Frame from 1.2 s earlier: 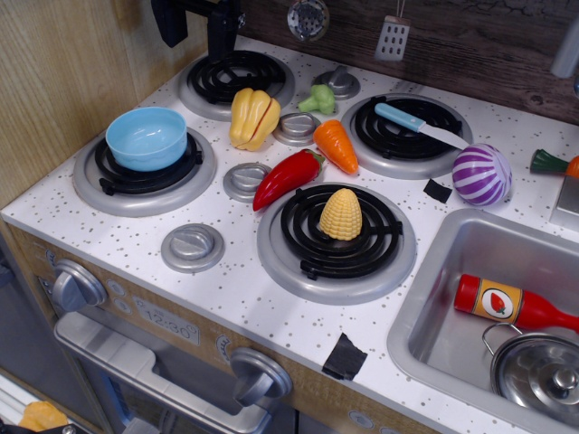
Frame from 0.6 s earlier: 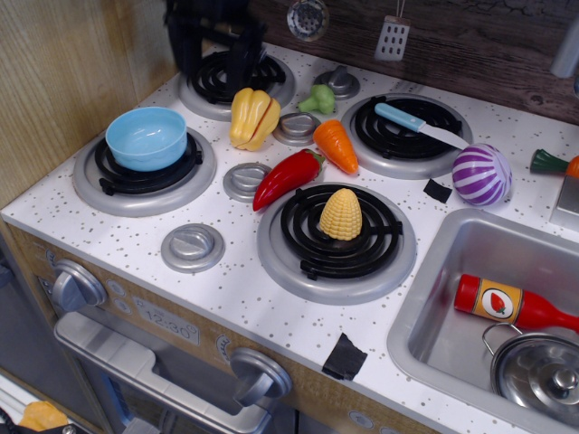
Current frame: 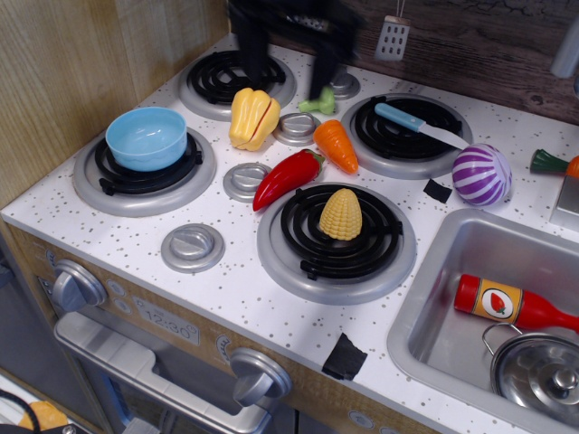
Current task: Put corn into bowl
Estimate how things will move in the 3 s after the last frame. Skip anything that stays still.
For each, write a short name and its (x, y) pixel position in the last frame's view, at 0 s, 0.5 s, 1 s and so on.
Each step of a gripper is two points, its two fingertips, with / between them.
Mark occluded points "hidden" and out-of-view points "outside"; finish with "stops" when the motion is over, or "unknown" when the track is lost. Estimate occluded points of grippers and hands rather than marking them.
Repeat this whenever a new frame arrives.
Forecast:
yellow toy corn: (341, 215) (341, 215) (341, 215) (335, 212) (286, 170) (186, 90) (142, 81)
black robot gripper: (254, 80)/(315, 97) (314, 145)/(377, 167) (319, 187)/(375, 208) (314, 199)/(361, 218) (270, 158)/(308, 177) (173, 78)/(206, 99) (128, 71)/(157, 92)

